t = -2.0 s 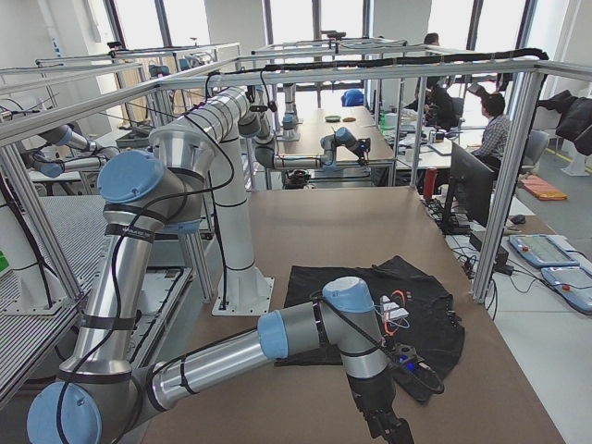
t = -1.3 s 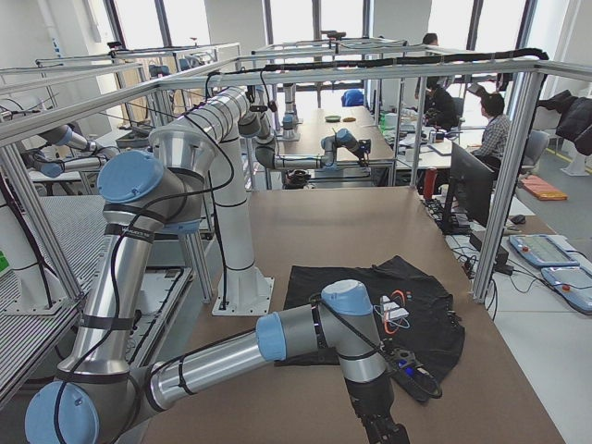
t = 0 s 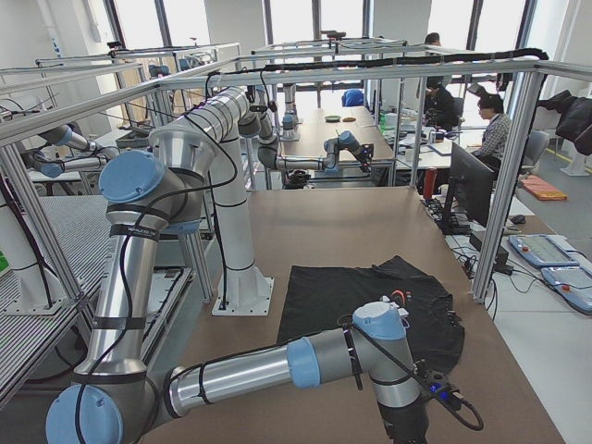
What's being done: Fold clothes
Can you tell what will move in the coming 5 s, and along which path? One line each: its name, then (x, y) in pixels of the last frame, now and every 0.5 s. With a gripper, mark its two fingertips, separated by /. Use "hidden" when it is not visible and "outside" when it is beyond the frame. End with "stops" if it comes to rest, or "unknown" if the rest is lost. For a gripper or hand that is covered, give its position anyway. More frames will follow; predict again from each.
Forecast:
left gripper: (365, 173)/(369, 171) (377, 189)/(380, 188) (388, 206)/(391, 205) (394, 214)/(397, 213) (399, 222)/(402, 220) (404, 229)/(407, 228) stops
right gripper: outside outside (467, 433)/(476, 426) (458, 425)/(466, 419) (447, 415)/(454, 410) (436, 406)/(442, 402) (429, 407)/(436, 403) (427, 413)/(433, 409) (426, 412)/(431, 410) (425, 398)/(429, 396) (423, 384)/(427, 382)

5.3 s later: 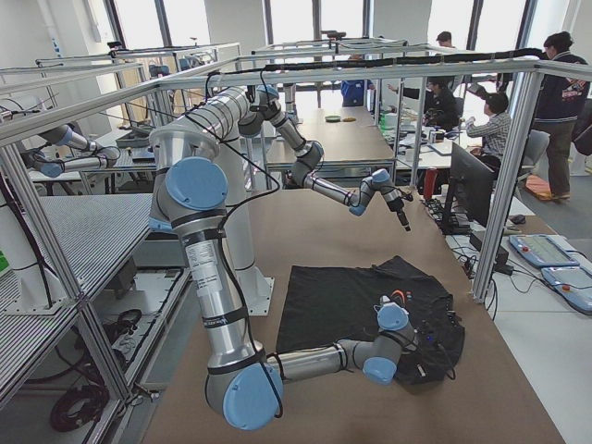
left gripper: (407, 231)/(411, 229) (407, 232)/(410, 230) (407, 232)/(410, 230) (407, 233)/(410, 231) (408, 234)/(411, 232) (406, 239)/(409, 238) (400, 249)/(404, 248) (396, 257)/(400, 255) stops
right gripper: (423, 376)/(426, 375) (421, 349)/(424, 347) (419, 321)/(422, 320) (418, 316)/(421, 314) (418, 314)/(420, 312) (418, 315)/(421, 313) (418, 321)/(422, 319) (419, 326)/(423, 323) stops

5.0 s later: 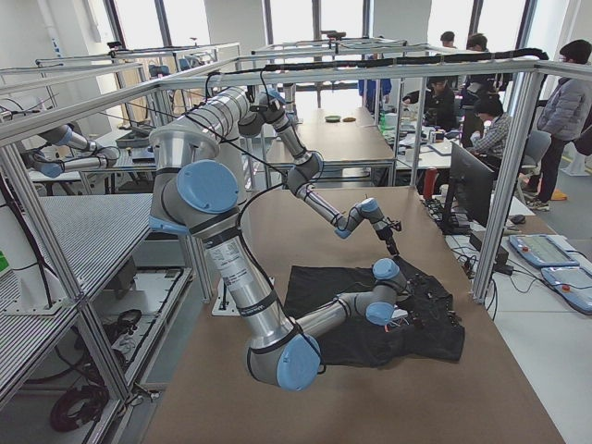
left gripper: (396, 259)/(399, 258) (396, 259)/(398, 258) (396, 260)/(398, 259) (397, 259)/(399, 258) (399, 257)/(400, 256) (398, 263)/(400, 262) (397, 269)/(399, 268) (398, 275)/(400, 274) (401, 280)/(404, 279) (404, 285)/(407, 284) (412, 281)/(415, 279)

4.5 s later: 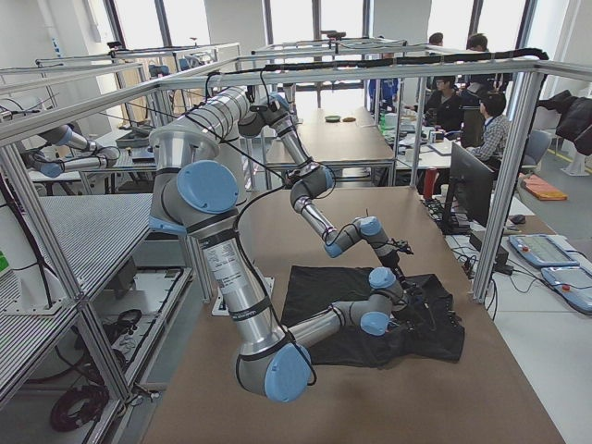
left gripper: (404, 285)/(407, 284) (412, 280)/(416, 279) (421, 275)/(424, 274) (426, 275)/(430, 273) (427, 275)/(431, 274) (426, 275)/(429, 275) (425, 275)/(428, 274) (425, 274)/(427, 273) (426, 271)/(428, 270) (428, 268)/(430, 268) (424, 262)/(427, 261)

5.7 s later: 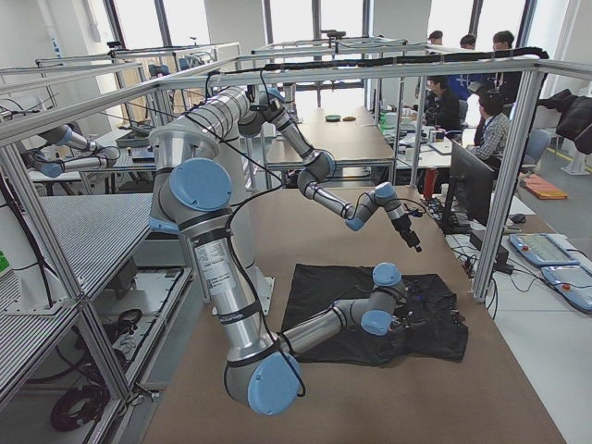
left gripper: (417, 253)/(422, 251) (395, 247)/(400, 245) (373, 243)/(377, 241) (354, 250)/(358, 248) (352, 251)/(356, 249) (350, 252)/(355, 250) (349, 253)/(353, 252) (349, 253)/(353, 252) (344, 254)/(348, 253) (335, 255)/(340, 254) (314, 258)/(318, 257)
right gripper: (406, 331)/(412, 328) (382, 338)/(388, 335) (356, 346)/(362, 342) (313, 360)/(318, 356) (304, 360)/(310, 356) (296, 360)/(302, 357) (289, 361)/(294, 357) (289, 361)/(294, 357) (287, 361)/(293, 357) stops

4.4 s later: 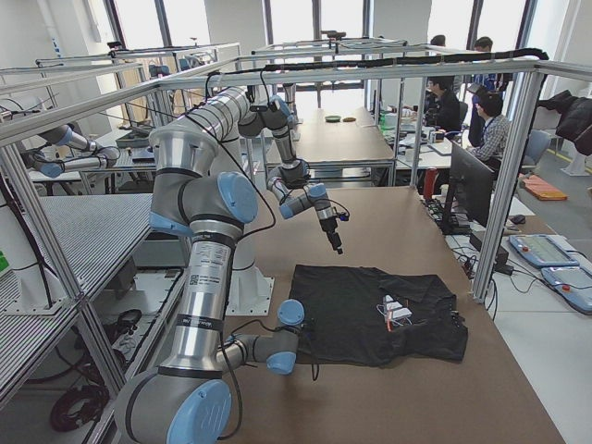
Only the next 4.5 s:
black printed T-shirt: (371, 315) (371, 315) (371, 315) (371, 315) (370, 314) (370, 313) (369, 311) (349, 299) stops
left gripper: (339, 254)/(343, 253) (318, 257)/(321, 257) (306, 262)/(309, 261) (297, 265)/(300, 264) (296, 262)/(299, 262) (296, 260)/(298, 259) (295, 256)/(297, 256) (288, 227)/(289, 227) (299, 227)/(301, 227) (310, 227)/(312, 227)
right gripper: (286, 361)/(291, 357) (285, 360)/(289, 357) (285, 360)/(288, 358) (285, 359)/(287, 358) (286, 355)/(288, 354) (287, 352)/(289, 351) (288, 347)/(289, 346) (285, 318)/(287, 317) (297, 327)/(299, 326) (309, 336)/(311, 335)

